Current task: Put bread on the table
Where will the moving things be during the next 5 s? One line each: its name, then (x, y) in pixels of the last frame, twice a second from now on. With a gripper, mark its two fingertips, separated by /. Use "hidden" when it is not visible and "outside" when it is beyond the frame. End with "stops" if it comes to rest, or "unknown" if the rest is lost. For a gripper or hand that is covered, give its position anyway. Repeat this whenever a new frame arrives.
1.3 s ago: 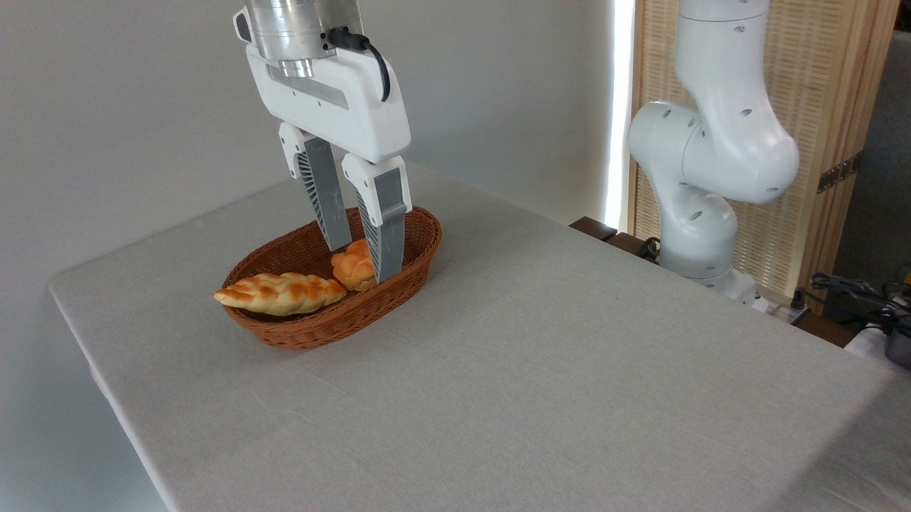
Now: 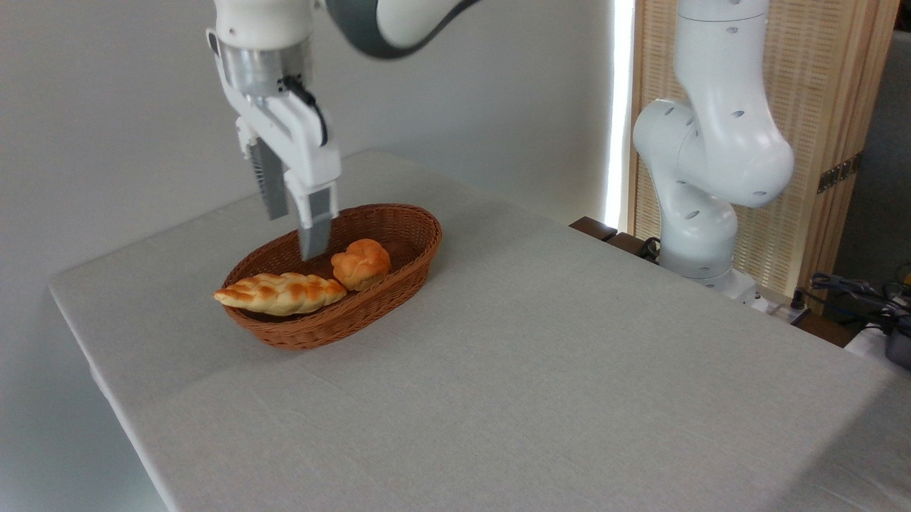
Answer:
long braided bread: (282, 294) (282, 294) (282, 294) (280, 297) (278, 294) (312, 282) (344, 281) (364, 329) (383, 376) (399, 414) (399, 414)
robot gripper: (276, 218)/(313, 259) (275, 248)/(305, 285) (275, 279)/(296, 311) (276, 289)/(288, 309) (273, 284)/(285, 304) (306, 271)/(320, 288) (334, 266)/(352, 282) (344, 296)/(369, 319) (355, 325)/(385, 357) (360, 337)/(396, 375) (345, 279)/(385, 314)

